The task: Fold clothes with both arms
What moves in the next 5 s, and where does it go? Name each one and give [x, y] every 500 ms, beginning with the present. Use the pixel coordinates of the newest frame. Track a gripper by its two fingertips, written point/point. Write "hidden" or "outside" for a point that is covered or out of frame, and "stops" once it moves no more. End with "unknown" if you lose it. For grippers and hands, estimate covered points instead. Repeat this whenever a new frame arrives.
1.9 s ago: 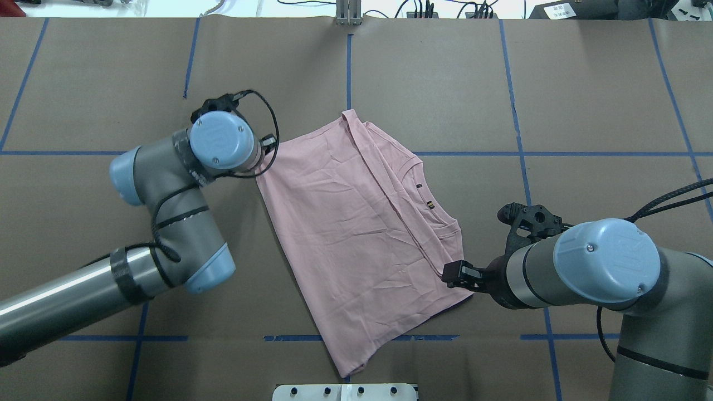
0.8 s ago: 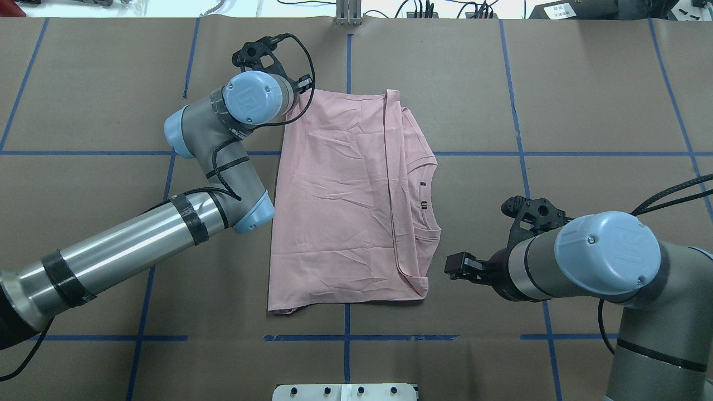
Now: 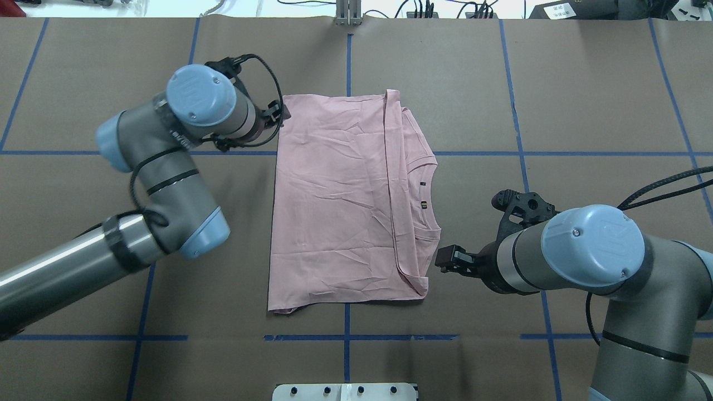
robot's left gripper: [247, 142]/[282, 123] [247, 245]/[281, 217] [261, 305]/[293, 273] [262, 316]/[294, 286] [268, 314]/[290, 291] [280, 303]/[281, 303] stops
robot's right gripper: [445, 268]/[491, 284] [444, 266]/[491, 282] [445, 264]/[491, 280] [446, 262]/[492, 278] [446, 262]/[492, 278] [446, 262]/[493, 278] [434, 258]/[479, 274] [411, 252]/[451, 273] [401, 262]/[438, 283] [395, 271]/[432, 292] [395, 276]/[432, 297]

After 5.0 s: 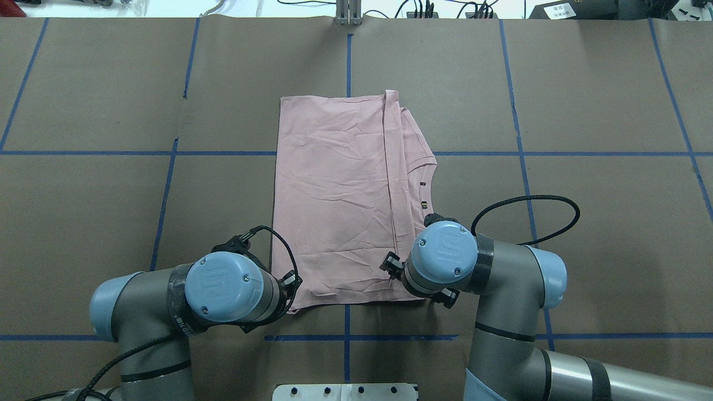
pink shirt: [349, 200] [349, 201] [350, 202] [350, 202] [350, 202] [350, 202] [350, 202] [352, 203] [354, 205] [354, 209] [352, 217]
robot's right gripper: [395, 276]/[432, 297] [400, 281]/[424, 295] [399, 281]/[420, 294] [407, 286]/[409, 287] [408, 286]/[411, 287] [397, 281]/[427, 297] [394, 281]/[431, 301] [399, 284]/[425, 298] [409, 288]/[413, 290] [407, 287]/[409, 288] [404, 289]/[406, 290]

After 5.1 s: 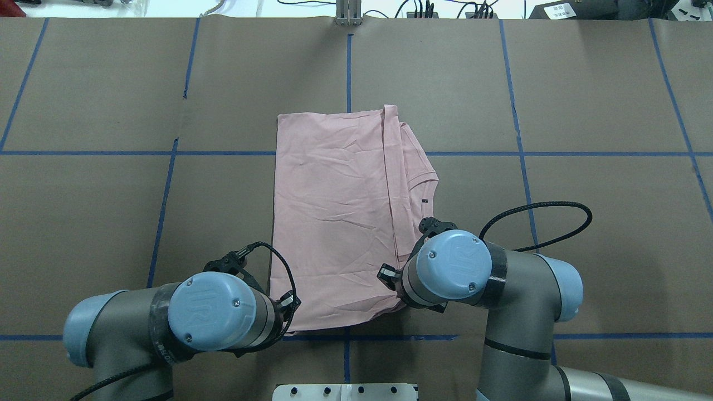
pink shirt: [351, 219] [346, 240] [349, 223] [352, 206] [352, 197] [351, 188] stops
robot's left gripper: [278, 324]/[279, 323] [271, 344]/[272, 343] [270, 298]/[271, 297] [271, 251]/[272, 250] [275, 214]/[276, 214] [257, 148]/[280, 133] [240, 138]/[276, 116] [241, 140]/[277, 116] [195, 96]/[234, 76] [57, 39]/[105, 32] outside
robot's right gripper: [402, 294]/[404, 295] [397, 320]/[400, 321] [400, 278]/[402, 279] [393, 226]/[396, 227] [389, 197]/[392, 198] [381, 130]/[395, 138] [379, 96]/[413, 116] [400, 72]/[436, 89] [487, 30]/[527, 42] [628, 45]/[672, 45] outside

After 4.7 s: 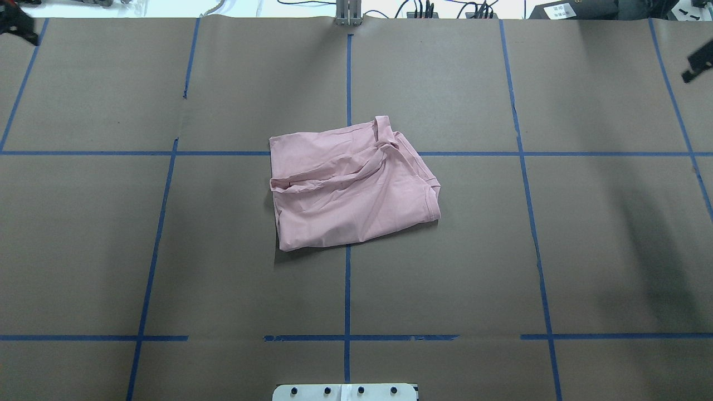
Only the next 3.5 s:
robot's left gripper: outside/[35, 44] outside outside outside outside outside stops
robot's right gripper: [686, 81]/outside outside outside outside outside outside stops

